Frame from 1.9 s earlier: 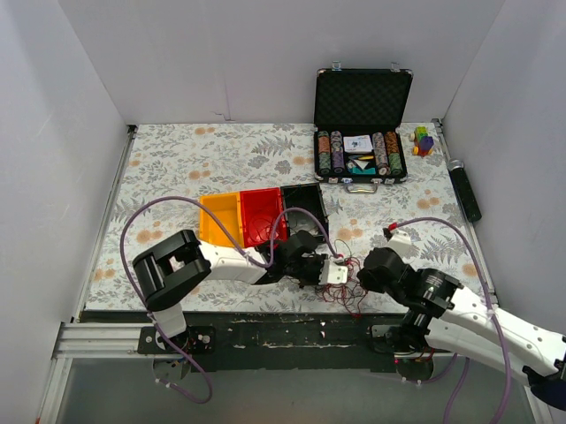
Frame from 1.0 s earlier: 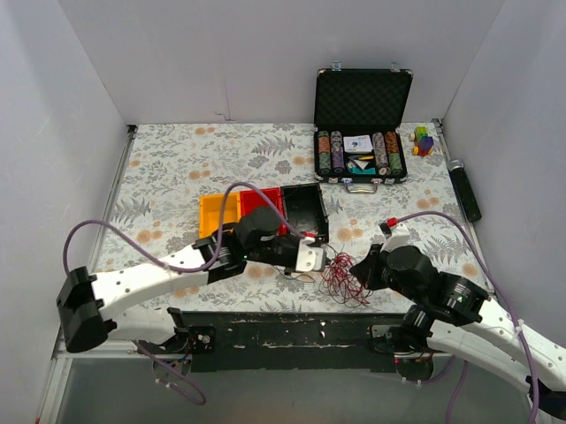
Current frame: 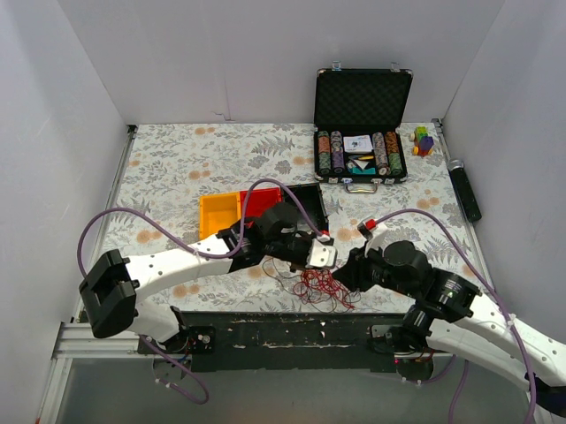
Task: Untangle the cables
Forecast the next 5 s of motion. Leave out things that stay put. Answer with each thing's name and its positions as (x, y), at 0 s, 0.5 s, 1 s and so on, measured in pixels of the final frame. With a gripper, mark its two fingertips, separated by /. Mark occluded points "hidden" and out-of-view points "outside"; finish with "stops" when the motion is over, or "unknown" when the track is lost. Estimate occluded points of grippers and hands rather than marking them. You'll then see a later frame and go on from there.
red cable: (322, 287) (325, 290) (327, 291) (330, 283) (336, 269) (339, 265) (342, 262) (345, 257) (348, 251) (355, 244) (360, 240)
thin black cable: (303, 283) (307, 285) (310, 287) (307, 283) (304, 275) (306, 272) (307, 271) (306, 271) (308, 269) (315, 266) (319, 263)
robot's left gripper: (331, 263)/(330, 268) (320, 275)/(316, 285) (315, 278)/(313, 281) (329, 267)/(329, 268) (339, 250)/(339, 252) (342, 244)/(342, 246) (346, 243)/(347, 245) (347, 243)/(348, 244) (362, 236)/(362, 237) (374, 222)/(374, 223) (369, 211)/(369, 213)
robot's right gripper: (332, 274)/(339, 269) (343, 269)/(350, 267) (346, 268)/(352, 267) (346, 269)/(357, 267) (360, 256)/(373, 255) (362, 256)/(374, 256) (341, 253)/(352, 253) (329, 250)/(338, 249) (333, 251)/(333, 251) (339, 243)/(339, 243) (348, 253)/(352, 255)

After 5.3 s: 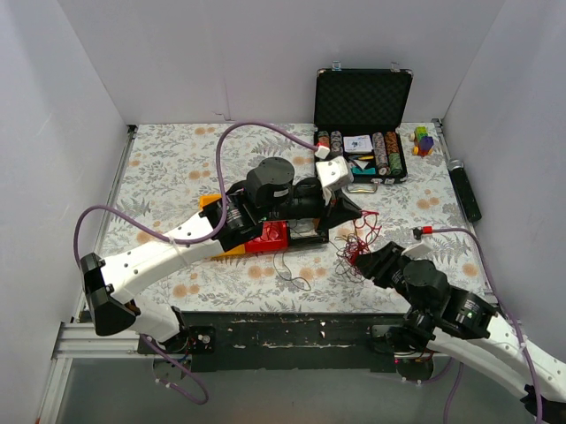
red cable: (358, 243) (357, 235) (357, 239) (355, 259) (319, 273) (334, 253) (333, 253) (338, 253) (339, 248) (355, 224) (357, 230)
thin black cable: (319, 263) (319, 260) (320, 261) (323, 266) (301, 274) (308, 265) (310, 268) (315, 268) (315, 263) (323, 244) (325, 255)
robot's left gripper: (361, 211)/(362, 212) (375, 192)/(376, 194) (358, 207)/(358, 209) (331, 224)/(331, 226) (323, 237)/(324, 239) (337, 213)/(338, 215) (343, 208)/(343, 210) (352, 211)/(352, 213) (366, 205)/(366, 207) (387, 168)/(388, 170) (389, 170)/(389, 172)
robot's right gripper: (353, 257)/(361, 260) (346, 248)/(357, 256) (351, 251)/(363, 257) (359, 256)/(373, 259) (344, 259)/(361, 257) (346, 256)/(346, 256) (343, 251)/(360, 249) (343, 234)/(361, 234) (335, 235)/(353, 236) (338, 251)/(354, 253) (353, 249)/(370, 251)

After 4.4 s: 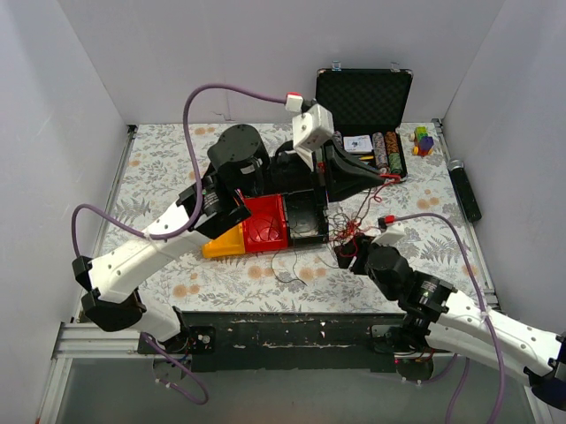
red cable: (355, 223) (356, 229) (358, 234) (361, 260) (344, 259) (338, 241) (302, 241) (339, 283) (312, 273) (316, 283) (314, 279)
thin black cable: (323, 243) (325, 253) (326, 264) (334, 277) (322, 278) (318, 267) (284, 266) (318, 289) (298, 277) (301, 285) (301, 281)
robot's left gripper: (385, 177)/(385, 179) (388, 166)/(389, 168) (386, 180)/(387, 182) (353, 210)/(353, 213) (341, 202)/(342, 205) (334, 177)/(335, 179) (337, 192)/(337, 195) (340, 228)/(339, 231) (338, 229)/(338, 232) (336, 235)/(336, 237) (340, 235)/(340, 238)
robot's right gripper: (336, 247)/(353, 249) (352, 251)/(368, 252) (351, 251)/(368, 249) (371, 242)/(384, 237) (347, 261)/(363, 247) (373, 265)/(388, 259) (389, 249)/(406, 248) (340, 248)/(357, 246) (337, 255)/(350, 252) (332, 261)/(343, 254) (337, 261)/(349, 254)

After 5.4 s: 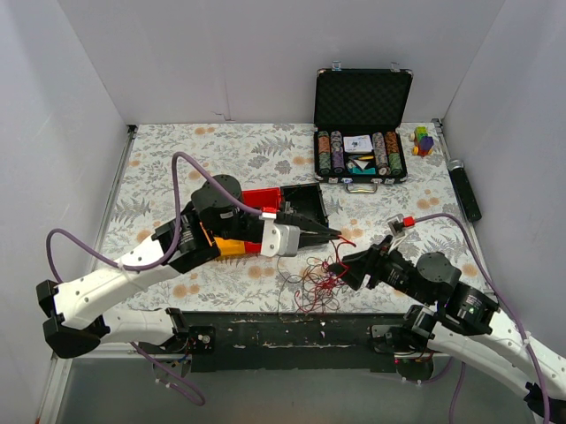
red cable: (322, 282) (321, 266) (327, 268) (343, 247) (350, 236) (335, 249) (321, 282) (309, 286) (312, 282) (316, 278) (323, 276)
thin black cable: (305, 285) (309, 275) (306, 275) (318, 270) (326, 270) (320, 275) (310, 288) (304, 285) (304, 284) (305, 283) (315, 281)
robot's left gripper: (341, 235)/(341, 237) (356, 231)/(355, 234) (376, 222)/(376, 225) (380, 183)/(380, 187) (389, 163)/(389, 167) (326, 219)/(326, 222) (331, 239)/(331, 242) (319, 231)/(320, 233) (316, 215)/(317, 217) (309, 224)/(309, 226) (283, 254)/(283, 256)
robot's right gripper: (329, 265)/(342, 258) (325, 241)/(337, 236) (312, 236)/(323, 230) (319, 256)/(329, 253) (316, 261)/(330, 261) (324, 258)/(338, 256) (331, 258)/(347, 255) (345, 249)/(362, 243) (322, 257)/(337, 246) (347, 247)/(348, 247) (371, 233)/(371, 233)

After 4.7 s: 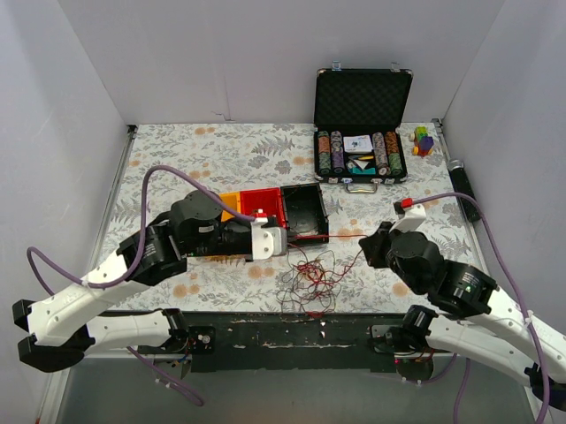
red cable: (317, 276) (328, 276) (324, 276) (322, 278) (320, 280) (318, 283) (317, 273) (316, 264) (315, 254) stops
thin black cable: (306, 283) (324, 280) (321, 281) (321, 282) (321, 284) (322, 286) (320, 282) (319, 278) (318, 274) (318, 277) (320, 280)
robot's left gripper: (297, 235)/(297, 238) (278, 257)/(277, 259) (272, 260)/(272, 262) (302, 225)/(311, 267) (325, 237)/(331, 274) (326, 256)/(326, 259) (335, 225)/(335, 227) (338, 226)/(338, 228) (341, 222)/(341, 224) (339, 219)/(339, 222) (339, 225)/(338, 227)
robot's right gripper: (362, 240)/(362, 240) (369, 233)/(369, 233) (357, 233)/(357, 233) (348, 235)/(348, 235) (329, 247)/(329, 247) (328, 245)/(328, 245) (330, 253)/(340, 249) (321, 255)/(333, 250) (343, 252)/(343, 252) (336, 254)/(344, 251) (338, 249)/(347, 242)

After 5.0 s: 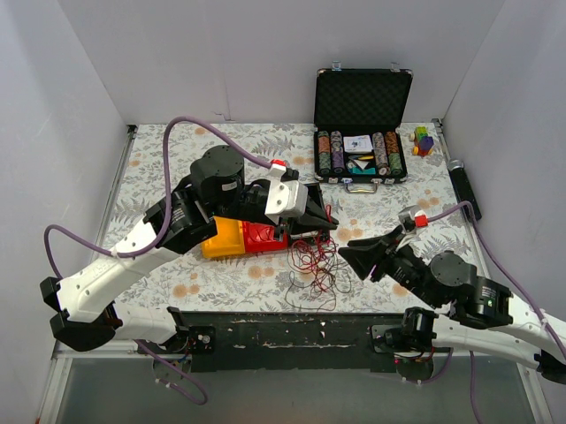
red cable: (316, 257) (315, 263) (313, 262) (312, 265) (326, 263) (334, 264) (308, 274) (305, 277) (307, 269) (313, 261) (312, 262)
thin black cable: (319, 280) (323, 284) (319, 284) (321, 285) (332, 278) (327, 282) (310, 289) (296, 289) (297, 286) (302, 284) (302, 284)
robot's left gripper: (339, 225)/(338, 227) (339, 224)/(339, 227) (339, 224)/(339, 226) (339, 224)/(339, 226) (338, 224)/(338, 226) (339, 219)/(339, 222) (340, 212)/(340, 214) (347, 202)/(347, 204) (354, 172)/(354, 175) stops
robot's right gripper: (339, 248)/(348, 242) (337, 255)/(350, 242) (331, 262)/(342, 247) (326, 250)/(334, 241) (349, 238)/(349, 238) (368, 251)/(371, 251) (367, 254)/(382, 258) (324, 258)/(339, 249) (315, 262)/(328, 248) (328, 258)/(340, 246) (316, 257)/(330, 247)

